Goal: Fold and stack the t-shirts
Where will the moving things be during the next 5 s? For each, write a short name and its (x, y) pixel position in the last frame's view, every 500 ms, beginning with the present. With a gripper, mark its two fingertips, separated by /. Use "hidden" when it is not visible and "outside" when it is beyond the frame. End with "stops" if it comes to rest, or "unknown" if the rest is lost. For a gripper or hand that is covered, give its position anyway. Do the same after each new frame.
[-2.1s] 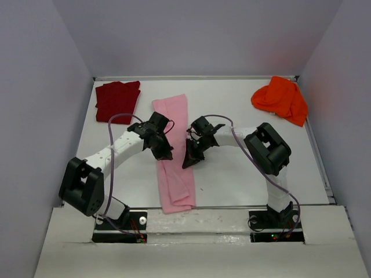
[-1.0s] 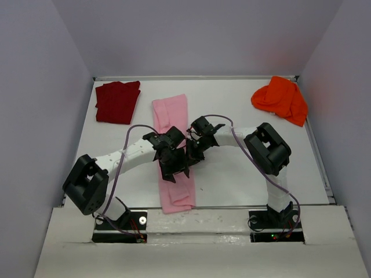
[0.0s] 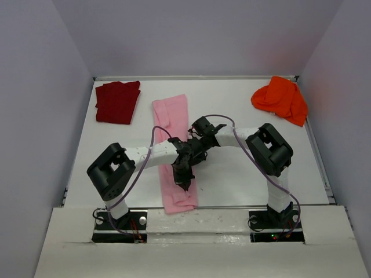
left gripper: (185, 191)/(187, 191) (180, 192)/(182, 192) (175, 193)/(176, 192) (167, 190)/(169, 189) (159, 191)/(166, 188) (151, 195)/(165, 187) (145, 198)/(165, 186) (149, 197)/(168, 185) (153, 196)/(171, 184) (158, 200)/(176, 189) (163, 209)/(182, 198)
right gripper: (184, 168)/(185, 169) (184, 168)/(185, 169) (184, 168)/(185, 169) (184, 168)/(185, 169) (184, 168)/(185, 169) (183, 168)/(185, 169) (185, 169)/(187, 171) (194, 174)/(200, 177) (203, 178)/(212, 182) (208, 183)/(219, 189) (208, 188)/(218, 195)

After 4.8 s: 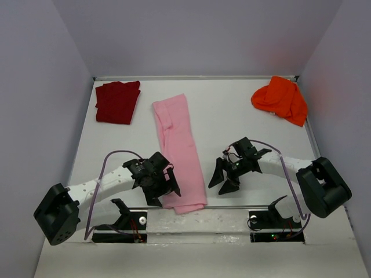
pink t-shirt: (179, 154) (179, 154) (179, 154) (180, 154) (180, 152) (179, 151) (177, 144) (176, 139) (174, 135) (172, 132) (172, 130)
left gripper: (162, 206)/(181, 196) (166, 213)/(184, 202) (171, 212)/(188, 201) (177, 212)/(191, 203) (184, 209)/(186, 208) (184, 209)/(185, 206) (176, 188)/(178, 187) (172, 177)/(174, 175) (167, 164)/(169, 162) (164, 153)/(167, 151) (161, 150)/(169, 145)
right gripper: (209, 187)/(219, 194) (206, 191)/(216, 197) (201, 192)/(210, 199) (196, 197)/(204, 202) (197, 201)/(199, 203) (194, 197)/(195, 199) (193, 181)/(194, 183) (187, 168)/(188, 170) (184, 155)/(186, 156) (183, 145)/(186, 148) (184, 140)/(190, 144)

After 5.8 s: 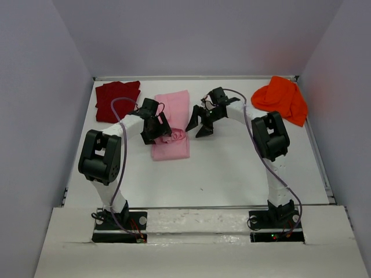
left gripper: (155, 144)/(171, 136) (152, 135)/(170, 126) (153, 138)/(169, 128) (161, 142)/(166, 139) (166, 140)/(168, 139) (170, 136)/(172, 135) (172, 124)/(173, 122) (168, 113)/(169, 111) (170, 137)/(172, 136) (174, 146)/(176, 145) (176, 148)/(178, 146)
right gripper: (185, 131)/(196, 137) (186, 146)/(189, 148) (179, 149)/(181, 151) (177, 149)/(178, 151) (177, 150)/(178, 151) (177, 151)/(178, 152) (177, 152)/(179, 153) (177, 152)/(179, 154) (177, 152)/(179, 154) (177, 150)/(179, 151) (174, 137)/(176, 139)

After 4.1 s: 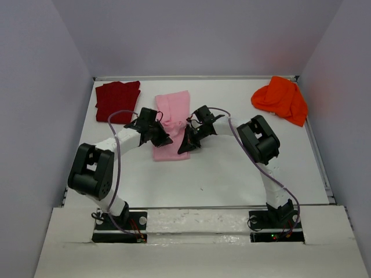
pink t-shirt: (172, 126) (174, 125) (175, 125) (175, 126) (181, 121) (184, 119) (185, 118) (184, 117) (184, 117) (186, 124) (186, 142)
left gripper: (172, 143)/(173, 142) (175, 147)/(177, 145) (176, 148)/(178, 146) (174, 152)/(176, 150) (174, 157)/(175, 155) (175, 149)/(177, 147) (182, 143)/(184, 142) (186, 144)/(188, 143) (188, 149)/(189, 147) (187, 160)/(189, 158) (181, 181)/(183, 180)
right gripper: (177, 152)/(179, 154) (177, 149)/(179, 151) (173, 133)/(175, 135) (174, 134)/(176, 136) (182, 129)/(183, 130) (184, 127)/(186, 128) (184, 127)/(185, 129) (186, 121)/(187, 122) (188, 117)/(189, 118) (196, 86)/(206, 89) (209, 139)/(221, 146)

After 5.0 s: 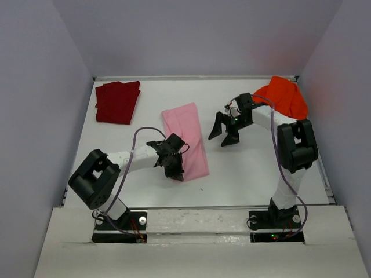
left gripper: (181, 181)/(183, 180) (177, 178)/(190, 175) (168, 195)/(184, 188) (167, 189)/(181, 180) (165, 185)/(177, 176) (171, 182)/(182, 172) (175, 183)/(181, 176) (175, 186)/(179, 182) (176, 187)/(177, 185) (176, 185)/(177, 183) (176, 180)/(176, 178)
right gripper: (209, 139)/(221, 146) (214, 155)/(225, 161) (213, 162)/(223, 169) (204, 166)/(214, 173) (198, 168)/(208, 175) (197, 169)/(208, 175) (199, 172)/(208, 176) (205, 176)/(208, 177) (206, 177)/(208, 178) (204, 170)/(206, 171) (206, 167)/(207, 168)

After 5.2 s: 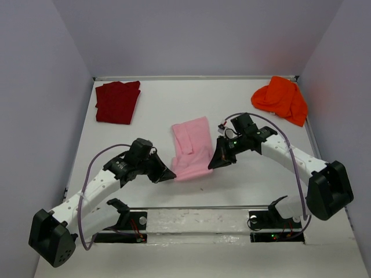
pink t-shirt: (192, 149) (195, 146) (196, 139) (198, 135) (199, 130) (199, 126) (199, 114) (201, 112) stops
left gripper: (176, 178)/(176, 176) (180, 162)/(181, 160) (184, 146)/(185, 144) (178, 137)/(179, 136) (180, 128)/(181, 127) (180, 118)/(181, 116) (180, 108)/(184, 104) (174, 111)/(186, 102) (177, 112)/(188, 103) (187, 113)/(194, 108) (198, 114)/(199, 112)
right gripper: (208, 168)/(209, 169) (207, 164)/(208, 165) (204, 148)/(205, 150) (210, 139)/(211, 140) (212, 126)/(213, 127) (210, 117)/(212, 119) (209, 105)/(212, 108) (209, 100)/(219, 106) (211, 98)/(221, 104) (210, 105)/(216, 109) (209, 112)/(210, 114)

